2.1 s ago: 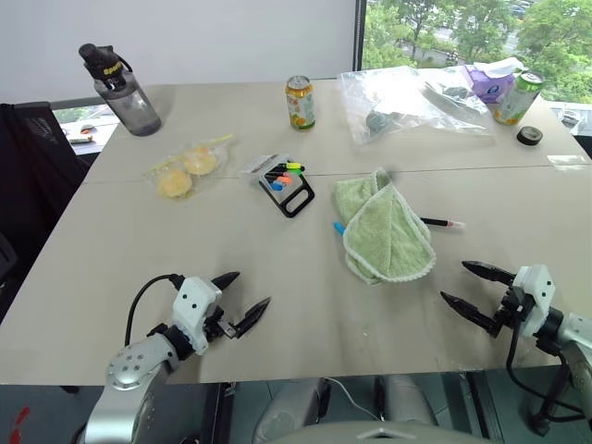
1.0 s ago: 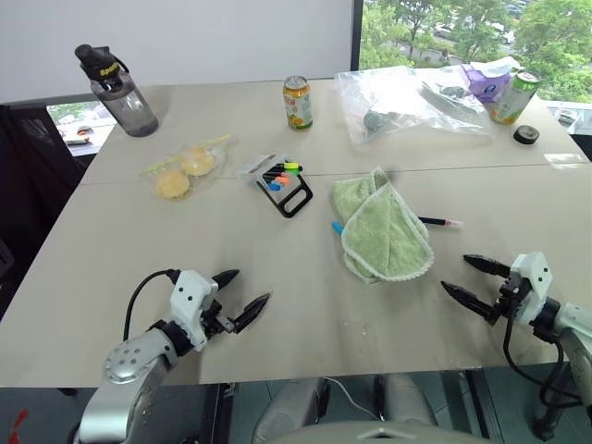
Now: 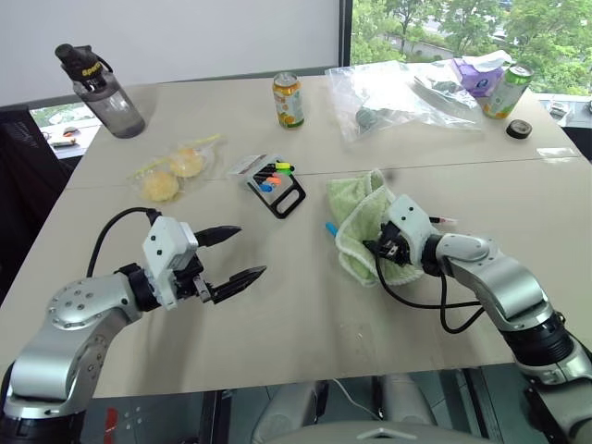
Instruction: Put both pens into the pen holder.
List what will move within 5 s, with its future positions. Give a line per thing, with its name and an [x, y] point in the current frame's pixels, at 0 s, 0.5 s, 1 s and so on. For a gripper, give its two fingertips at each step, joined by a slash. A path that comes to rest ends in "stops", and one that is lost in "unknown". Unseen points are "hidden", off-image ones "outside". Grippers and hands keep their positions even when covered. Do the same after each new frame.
green towel: [375, 229] [420, 194] [477, 152] [525, 129] [533, 158] [538, 181] stops
black pen with pink end: [417, 217] [415, 217] [412, 216] [410, 216] [411, 215] [414, 215] [418, 216] [415, 215] [413, 208] [412, 176] [415, 154]
left gripper: [242, 228]/[267, 266] [248, 220]/[273, 260] [254, 210]/[279, 251] [260, 203]/[285, 245] [264, 209]/[287, 251] [268, 215]/[288, 256] [266, 218]/[284, 260] [256, 216]/[273, 263] [266, 207]/[282, 257] [319, 171]/[334, 215] [362, 143]/[379, 177]
right gripper: [377, 222]/[361, 242] [424, 191]/[418, 197] [488, 142]/[483, 149] [545, 118]/[539, 126] [561, 166]/[541, 186] [559, 202]/[530, 233] [493, 195]/[470, 223] [452, 192]/[435, 218] [428, 203]/[420, 216] [424, 183]/[418, 192] [424, 170]/[418, 175]

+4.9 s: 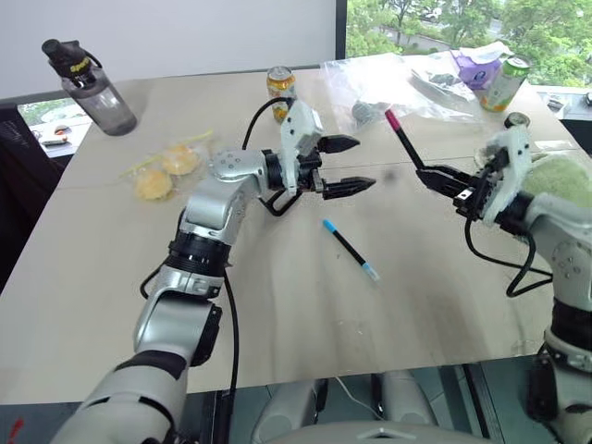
black pen with pink end: [411, 151] [403, 161] [389, 170] [374, 179] [319, 183] [322, 177] [304, 173] [295, 173] [280, 174] [263, 173] [258, 173]
left gripper: [361, 142]/[376, 181] [369, 145]/[383, 171] [378, 147]/[387, 163] [387, 149]/[391, 155] [347, 169]/[349, 180] [351, 154]/[353, 165] [331, 150]/[335, 160] [320, 153]/[324, 164] [302, 147]/[313, 171] [295, 141]/[320, 179] [293, 174]/[320, 211]
right gripper: [421, 167]/[415, 172] [430, 184]/[420, 194] [437, 201]/[422, 218] [445, 218]/[425, 241] [478, 200]/[462, 230] [476, 188]/[460, 218] [476, 180]/[458, 211] [474, 180]/[455, 212] [474, 179]/[455, 211] [470, 184]/[451, 215] [438, 202]/[419, 232]

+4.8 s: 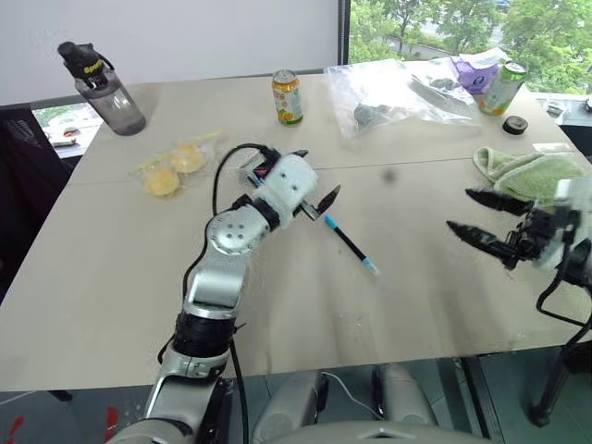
green towel: [538, 181] [535, 181] [533, 180] [529, 180] [524, 177] [524, 177] [525, 178] [530, 181] stops
black pen with blue end: [353, 245] [350, 246] [350, 246] [345, 211] [337, 171] [333, 193] [325, 195] [310, 180] [296, 170] [287, 173] [283, 172]
left gripper: [308, 151]/[340, 185] [269, 209]/[289, 250] [245, 242]/[258, 286] [265, 202]/[286, 232] [307, 142]/[335, 144] [327, 154]/[338, 155] [333, 152]/[337, 155] [329, 143]/[334, 149] [326, 138]/[331, 147] [319, 151]/[324, 158] [315, 151]/[321, 161]
right gripper: [464, 191]/[446, 221] [398, 220]/[378, 248] [359, 242]/[344, 259] [353, 221]/[348, 226] [347, 185]/[340, 192] [350, 192]/[334, 207] [379, 187]/[351, 215] [432, 182]/[407, 214] [475, 178]/[453, 214] [477, 174]/[454, 210] [479, 174]/[455, 210]

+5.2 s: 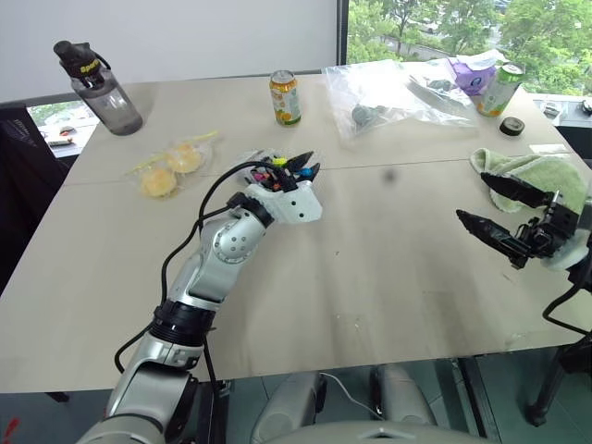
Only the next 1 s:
black pen with blue end: [281, 172] hidden [263, 170]
left gripper: [314, 152]/[320, 163] [296, 128]/[322, 169] [272, 229]/[303, 254]
right gripper: [480, 174]/[456, 210] [482, 174]/[458, 211] [451, 238]/[431, 269]

